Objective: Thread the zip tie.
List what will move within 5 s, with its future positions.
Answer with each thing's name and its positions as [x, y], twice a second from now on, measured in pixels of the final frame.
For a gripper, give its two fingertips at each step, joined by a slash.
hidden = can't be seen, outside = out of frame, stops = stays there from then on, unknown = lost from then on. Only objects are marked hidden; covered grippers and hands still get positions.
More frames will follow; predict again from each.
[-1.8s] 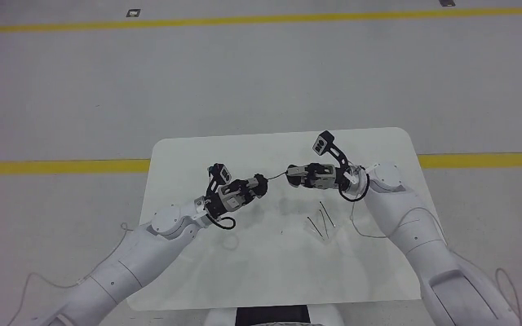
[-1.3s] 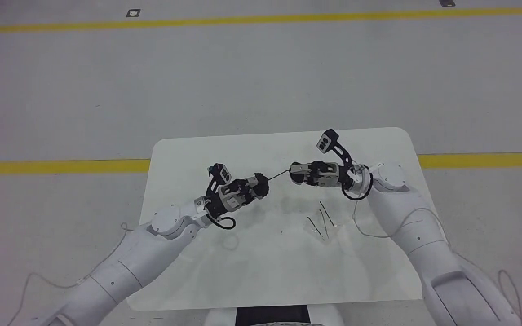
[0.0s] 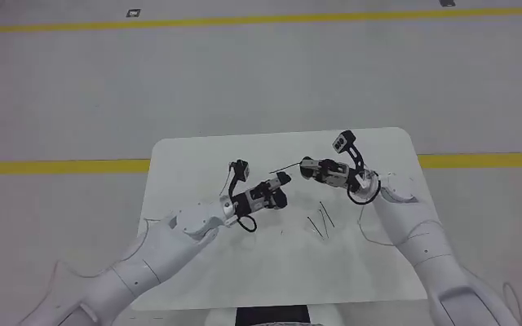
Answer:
black zip tie: [286, 167] [291, 169] [299, 171] [289, 180] [285, 188] [282, 192] stops
left gripper: [290, 178]/[286, 200] [300, 175]/[295, 200] [290, 174]/[291, 196] [288, 175]/[292, 197] [286, 176]/[290, 197] [286, 178]/[290, 197] [288, 182]/[290, 195] [289, 186]/[291, 193] stops
right gripper: [302, 162]/[300, 166] [307, 164]/[306, 168] [312, 167]/[311, 171] [302, 174]/[301, 178] [298, 181]/[297, 185] [296, 186]/[294, 189] [296, 187]/[294, 190] stops

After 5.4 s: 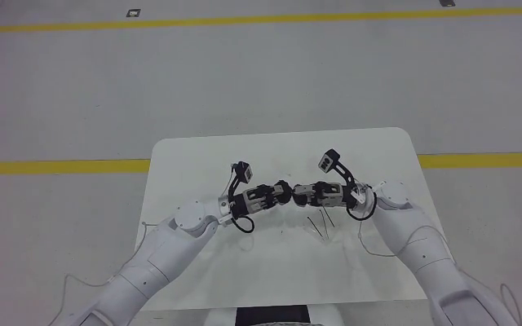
black zip tie: [280, 194] [280, 194] [277, 197] [276, 199] [278, 200] [278, 197] [278, 199] [271, 198] [263, 196] stops
left gripper: [290, 188]/[290, 192] [290, 190]/[290, 193] [288, 193]/[289, 196] [287, 196]/[287, 198] [289, 198]/[289, 199] [289, 196]/[288, 195] [290, 199]/[288, 196] [281, 196]/[282, 197] [273, 193]/[274, 194] stops
right gripper: [294, 190]/[293, 194] [313, 170]/[299, 193] [314, 169]/[299, 193] [314, 169]/[299, 192] [314, 169]/[299, 192] [314, 169]/[299, 192] [314, 169]/[299, 192] [314, 169]/[299, 192] [303, 182]/[312, 197] [302, 192]/[318, 198] [306, 207]/[323, 205]

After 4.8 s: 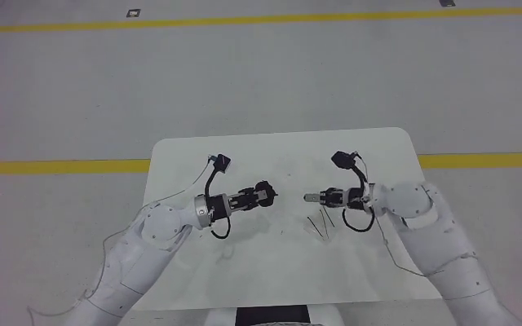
right gripper: [303, 197]/[321, 198] [310, 222]/[327, 214] [309, 227]/[326, 212] [308, 231]/[324, 211] [308, 236]/[323, 209] [309, 233]/[323, 211] [312, 230]/[320, 217] [313, 231]/[319, 220] stops

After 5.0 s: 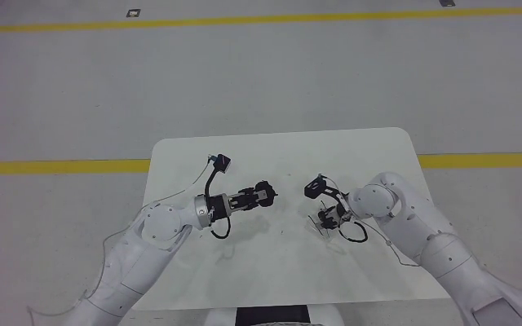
black zip tie: [316, 226] [316, 226] [316, 226] [317, 225] [317, 225] [319, 222] [318, 215] [316, 209] [303, 186] [302, 175] [302, 177]
right gripper: [316, 227]/[321, 218] [315, 229]/[319, 219] [315, 228]/[318, 220] [315, 227]/[317, 221] [315, 225]/[316, 222] [315, 220]/[316, 217] [314, 213]/[315, 210] [312, 207]/[313, 205] [300, 183]/[301, 180] [298, 171]/[300, 169] [299, 174]/[301, 171]

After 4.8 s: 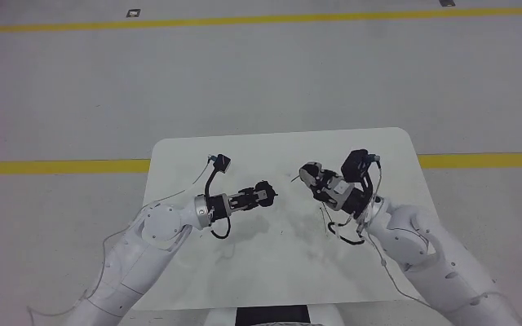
black zip tie: [303, 174] [302, 181] [299, 185] [296, 187] [293, 189] [290, 191] [289, 191] [288, 192] stops
right gripper: [299, 170]/[302, 168] [299, 179]/[301, 177] [296, 183]/[299, 180] [293, 185]/[296, 182] [290, 187]/[293, 184] [287, 189]/[290, 187] [285, 190]/[287, 187] [282, 191]/[284, 188] [282, 191]/[284, 189] [280, 193]/[282, 190] [278, 194]/[281, 191]

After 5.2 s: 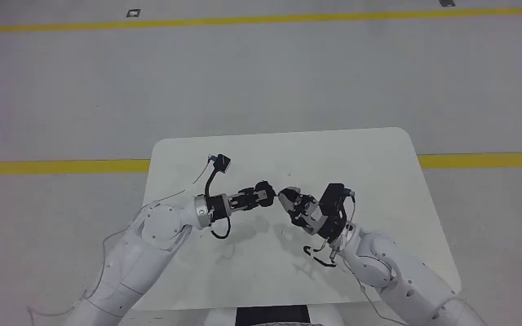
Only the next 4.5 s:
black zip tie: [286, 195] [288, 192] [287, 190] [283, 180] [285, 177] stops
left gripper: [273, 193]/[274, 195] [273, 193]/[274, 195] [273, 192]/[274, 194] [272, 186]/[274, 190] [274, 184]/[276, 188] stops
right gripper: [278, 194]/[281, 192] [285, 208]/[311, 181] [312, 214]/[342, 183] [312, 214]/[343, 182] [299, 215]/[333, 179] [286, 216]/[323, 177] [282, 220]/[318, 182] [281, 217]/[317, 180] [280, 208]/[312, 177] [275, 202]/[295, 181]

